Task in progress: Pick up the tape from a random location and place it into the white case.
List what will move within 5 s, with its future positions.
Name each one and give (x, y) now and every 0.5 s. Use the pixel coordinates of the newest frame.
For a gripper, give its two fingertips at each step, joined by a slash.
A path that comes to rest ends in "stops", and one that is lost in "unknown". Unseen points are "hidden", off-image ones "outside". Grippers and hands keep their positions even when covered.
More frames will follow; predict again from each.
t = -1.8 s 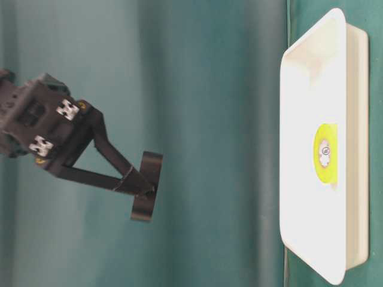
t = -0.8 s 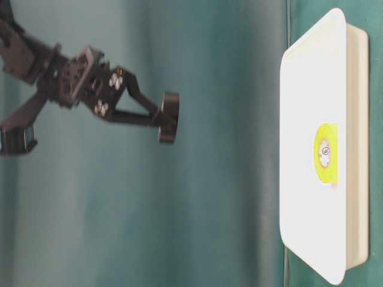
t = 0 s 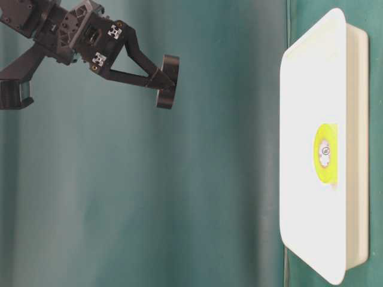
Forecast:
black tape roll: (168, 82) (168, 83) (168, 83) (210, 85) (250, 86) (278, 86) (305, 86) (315, 86) (330, 85) stops
right gripper: (175, 85)/(172, 87) (174, 86)/(172, 87) (174, 86)/(172, 87) (220, 87)/(215, 89) (262, 89)/(255, 90) (291, 89)/(283, 90) (320, 89)/(310, 90) (327, 89)/(315, 90) (310, 88)/(298, 89) (241, 83)/(233, 85) (234, 89)/(217, 96)

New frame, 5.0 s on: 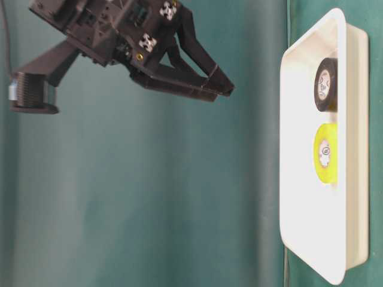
right gripper: (234, 89)/(217, 96) (202, 69)/(189, 81) (159, 13)/(152, 17) outside outside outside outside outside outside outside outside
left gripper: outside outside outside outside outside outside (183, 271)/(175, 266) (197, 149)/(190, 158) (215, 50)/(206, 72) (238, 7)/(223, 36) (260, 5)/(241, 34)

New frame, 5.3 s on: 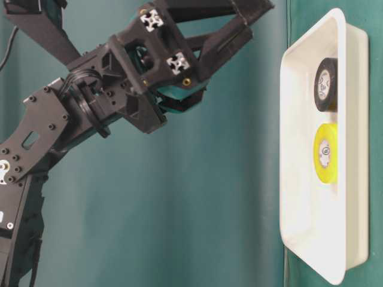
blue tape roll: hidden hidden hidden hidden hidden hidden hidden (382, 39) (317, 35) (212, 29) (192, 28)
left gripper: (273, 4)/(251, 33) (279, 6)/(257, 35) (290, 9)/(266, 38) outside outside outside outside (382, 36)/(376, 49) (318, 33)/(311, 47) (215, 29)/(208, 43) (194, 28)/(187, 42)

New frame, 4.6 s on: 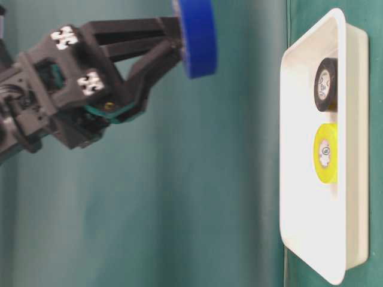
blue tape roll: (195, 27) (191, 28) (187, 28) (182, 57) (175, 126) (174, 162) (174, 193) (174, 213) (177, 206) stops
left gripper: (197, 28)/(191, 42) (193, 28)/(187, 42) (189, 29)/(183, 43) (182, 57)/(177, 70) (172, 126)/(169, 134) (172, 163)/(169, 169) (173, 194)/(171, 198) (175, 215)/(173, 218) (177, 207)/(175, 213) stops

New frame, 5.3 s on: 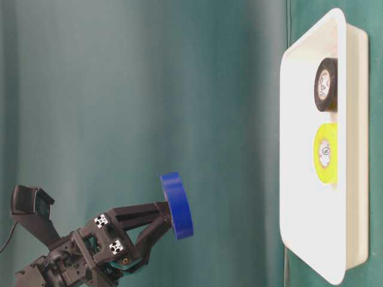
blue tape roll: (177, 206) (244, 199) (293, 201) (306, 204) (324, 207) stops
left gripper: (177, 207)/(175, 213) (247, 201)/(242, 205) (296, 202)/(290, 206) (309, 206)/(302, 210) (310, 203)/(296, 219) (307, 201)/(293, 218) (268, 199)/(257, 216) (260, 199)/(251, 209) (261, 199)/(257, 193) (216, 249)/(208, 237) (168, 282)/(161, 275)

